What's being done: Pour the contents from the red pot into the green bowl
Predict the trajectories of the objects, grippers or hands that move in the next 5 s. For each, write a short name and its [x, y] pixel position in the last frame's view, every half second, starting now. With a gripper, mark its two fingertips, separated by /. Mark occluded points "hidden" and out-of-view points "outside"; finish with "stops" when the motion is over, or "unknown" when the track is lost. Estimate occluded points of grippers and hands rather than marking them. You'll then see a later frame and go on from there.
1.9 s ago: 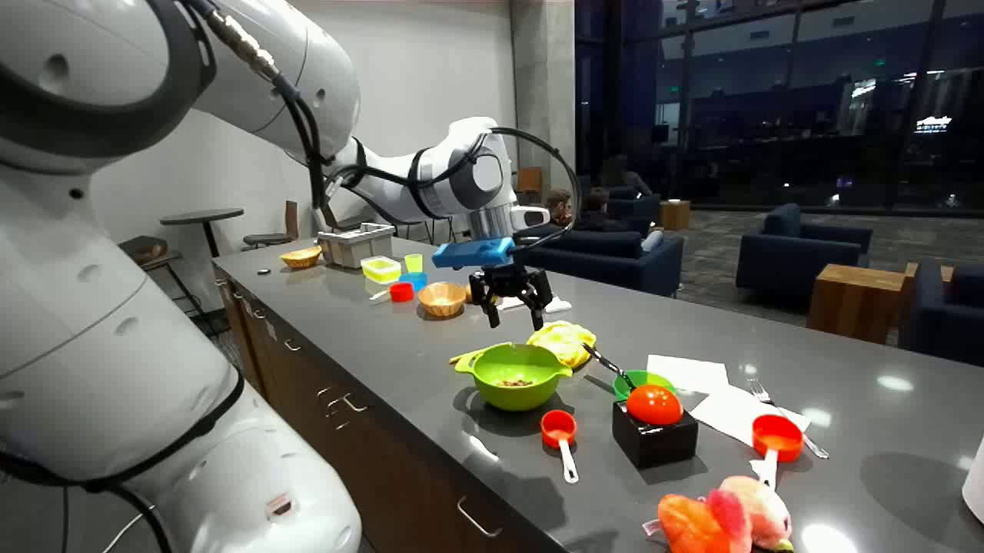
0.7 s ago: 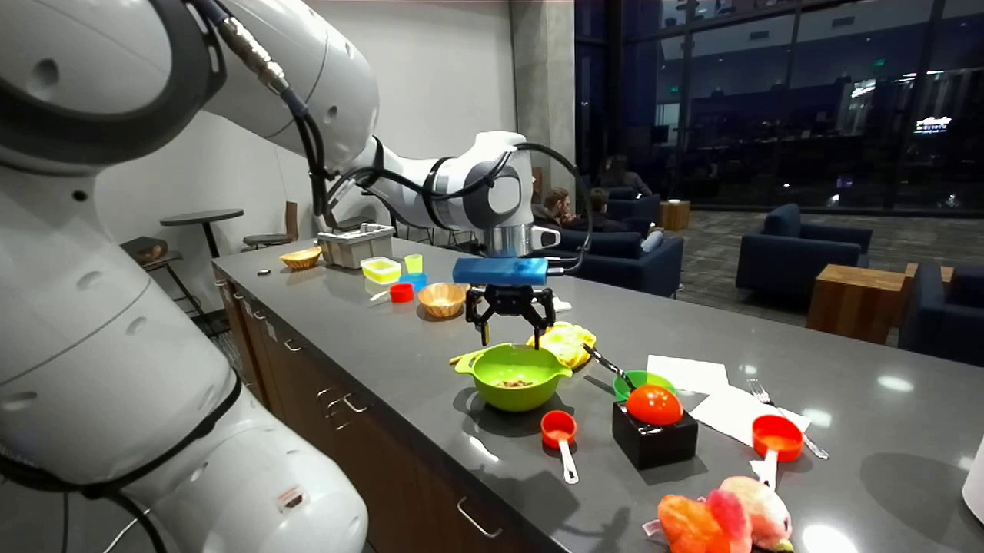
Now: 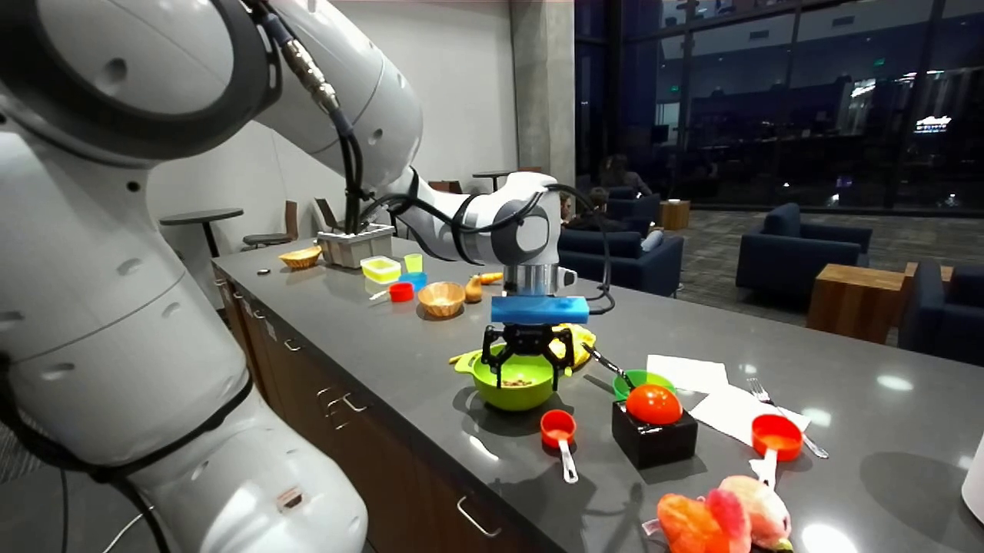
gripper: [553, 389]/[503, 388] [553, 389]/[502, 388] [574, 399]/[523, 397] [597, 415]/[546, 413] [606, 435]/[554, 430] [605, 448]/[554, 441] [601, 445]/[550, 439] [596, 447]/[548, 446] [605, 442]/[557, 445] [599, 453]/[551, 454] [592, 462]/[544, 463]

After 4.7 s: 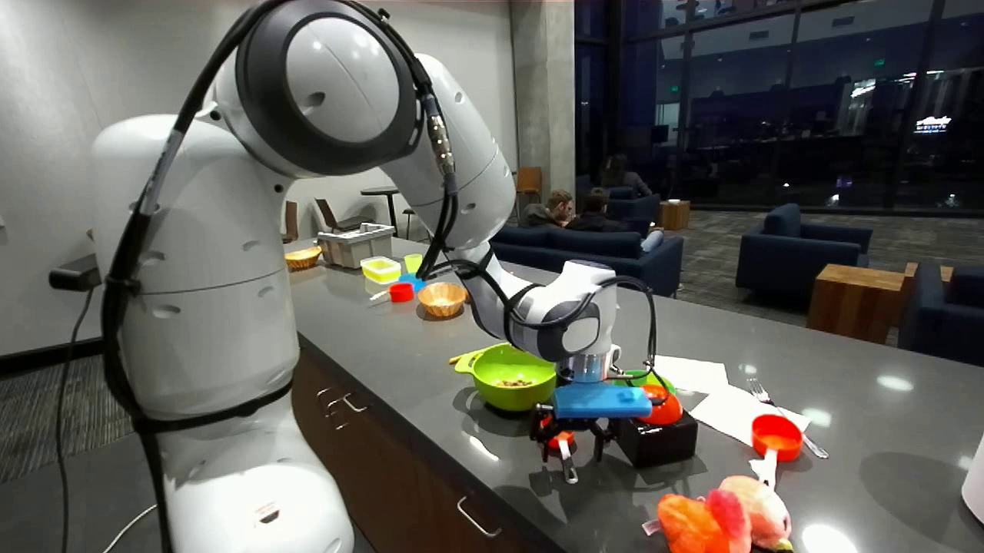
red measuring cup with white handle: [560, 438] [560, 441] [561, 444] [562, 437] [563, 430] [557, 416] [555, 395] [538, 366] [507, 356] [491, 354] [479, 352]
gripper: [596, 459]/[547, 460] [591, 462]/[543, 463] [592, 462]/[562, 463] [583, 460]/[574, 461] [577, 459]/[568, 460] [577, 440]/[568, 441] [578, 418]/[568, 420] [563, 385]/[554, 387] [530, 374]/[522, 375] [501, 374]/[494, 374] [492, 374]/[487, 373]

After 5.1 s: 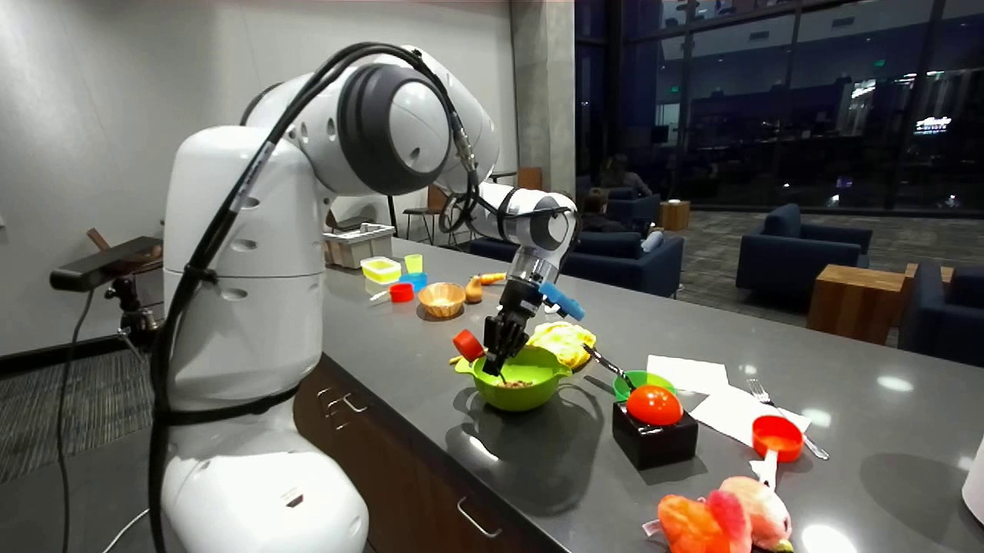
red measuring cup with white handle: [475, 352] [482, 347] [488, 342] [495, 342] [502, 341] [505, 339] [507, 339] hidden hidden hidden hidden
gripper: [493, 375]/[488, 374] [498, 372]/[495, 370] [503, 364]/[501, 361] [510, 363]/[509, 360] [515, 366]/[516, 362] [519, 364]/[520, 358] [524, 362]/[525, 356] [527, 364]/[527, 358] stops

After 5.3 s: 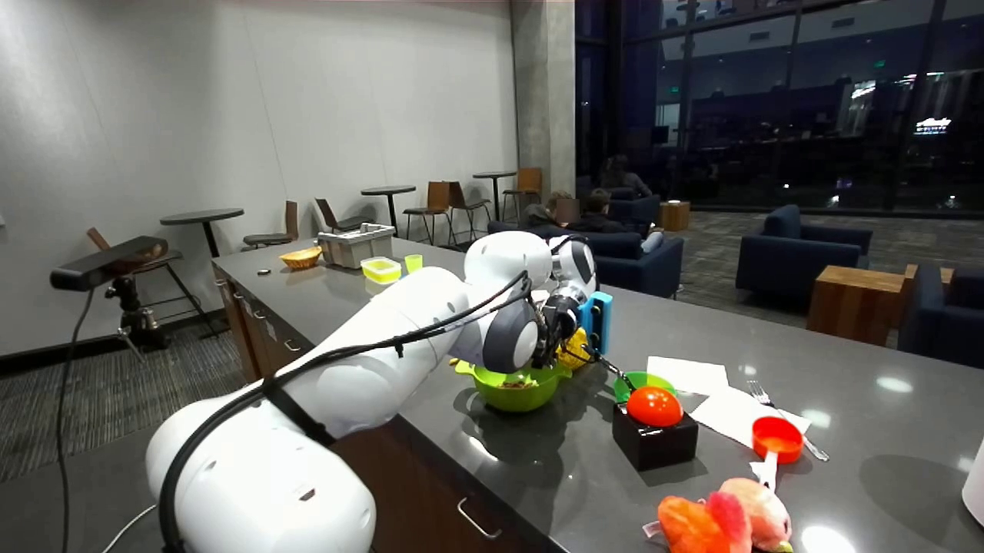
red measuring cup with white handle: hidden hidden hidden hidden hidden hidden hidden hidden [546, 306] [587, 298] [624, 312]
gripper: [535, 366]/[535, 358] [533, 367]/[533, 360] [529, 365]/[529, 357] [534, 363]/[533, 355] [538, 363]/[537, 355] [535, 359]/[534, 352] [530, 351]/[528, 346] [538, 338]/[536, 335] [563, 316]/[560, 315] [609, 306]/[605, 307] [653, 316]/[647, 318]

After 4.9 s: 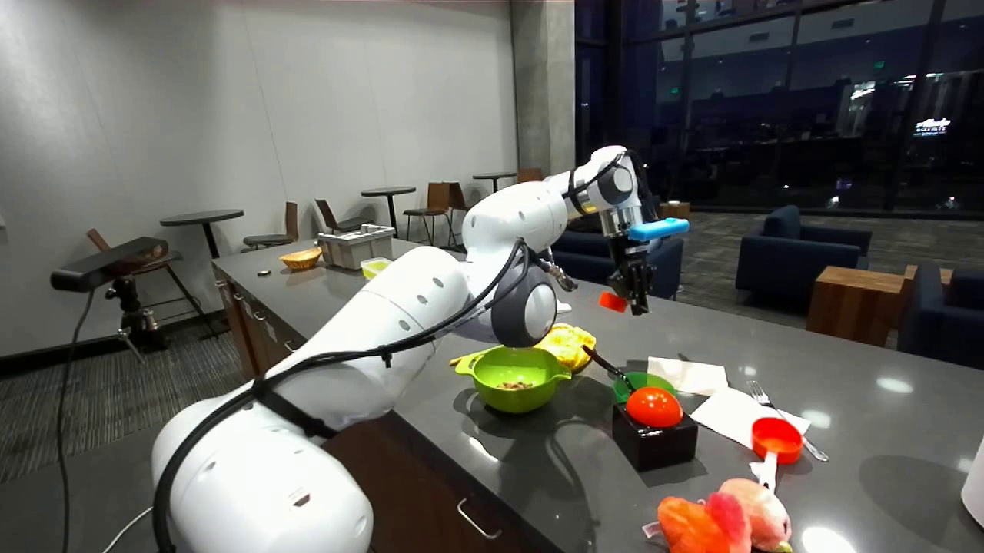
red measuring cup with white handle: [618, 304] [640, 334] [646, 346] [652, 355] [656, 364] stops
gripper: [643, 310]/[638, 312] [664, 339]/[657, 342] [671, 363]/[665, 366] [676, 371]/[669, 374] [682, 375]/[666, 380] [691, 368]/[658, 378] [669, 347]/[632, 352] [668, 325]/[629, 327] [663, 317]/[621, 316] [663, 305]/[618, 302] [669, 281]/[624, 279]

